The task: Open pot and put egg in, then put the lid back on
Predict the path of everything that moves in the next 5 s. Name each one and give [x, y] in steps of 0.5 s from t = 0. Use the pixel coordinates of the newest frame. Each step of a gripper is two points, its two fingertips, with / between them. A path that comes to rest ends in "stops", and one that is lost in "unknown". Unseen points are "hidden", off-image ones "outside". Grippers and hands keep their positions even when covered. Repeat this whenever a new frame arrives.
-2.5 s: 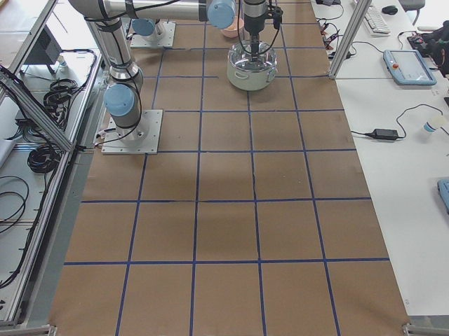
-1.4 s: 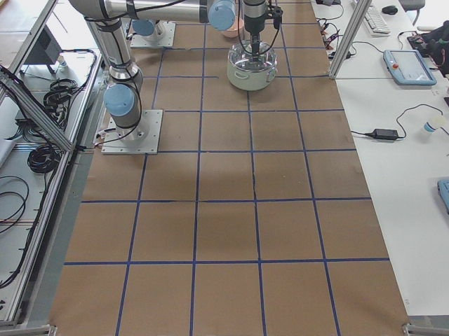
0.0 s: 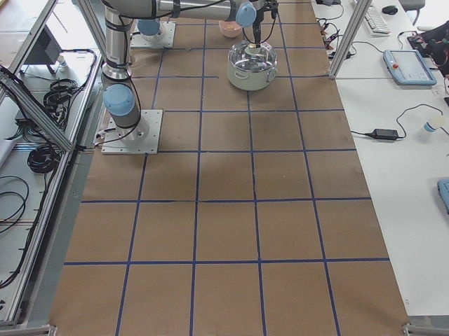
robot's left gripper: [236, 2]/[242, 10] [234, 5]/[241, 12] outside/[242, 7] [231, 7]/[240, 15] [228, 15]/[235, 23] [227, 19]/[233, 26] [228, 20]/[234, 28] [228, 21]/[234, 29] [227, 23]/[236, 29] stops
robot's right gripper: [257, 35]/[258, 47] [253, 41]/[254, 53] [253, 43]/[253, 54] [254, 45]/[254, 52] [256, 43]/[256, 50] [261, 39]/[262, 46] [264, 46]/[265, 53] [260, 52]/[261, 60] stops

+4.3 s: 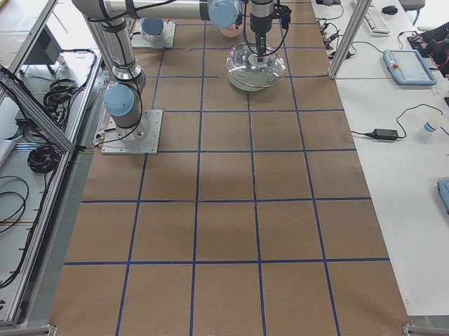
robot's left gripper: [228, 23]/[237, 29] [228, 24]/[237, 30] [230, 27]/[236, 30] [230, 28]/[235, 31] [231, 27]/[235, 30] [235, 20]/[240, 23] [243, 11]/[248, 14] [247, 23]/[251, 26] [254, 38]/[258, 40] [261, 47]/[266, 50] [262, 52]/[267, 55]

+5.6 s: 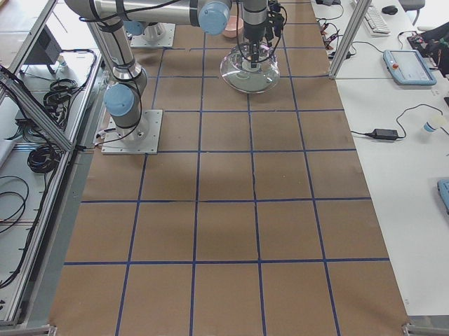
glass pot lid: [250, 69] [251, 58] [252, 48] [253, 38] [253, 42] [253, 47] [253, 51] [253, 54] stops
robot's left gripper: [262, 40]/[270, 45] [248, 4]/[256, 10] outside outside outside outside stops
robot's right gripper: [253, 59]/[254, 67] [254, 53]/[254, 61] [256, 35]/[257, 43] [255, 26]/[255, 34] [254, 32]/[254, 39] [256, 37]/[256, 44] [255, 40]/[256, 47] stops

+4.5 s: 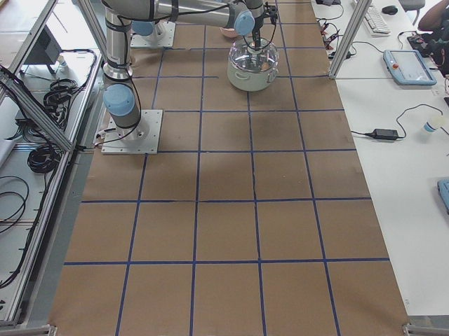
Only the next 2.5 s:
robot's right gripper: [256, 43]/[257, 50] [255, 44]/[256, 51] [255, 43]/[256, 51] [255, 43]/[256, 51] [257, 42]/[258, 51] [264, 42]/[264, 57]

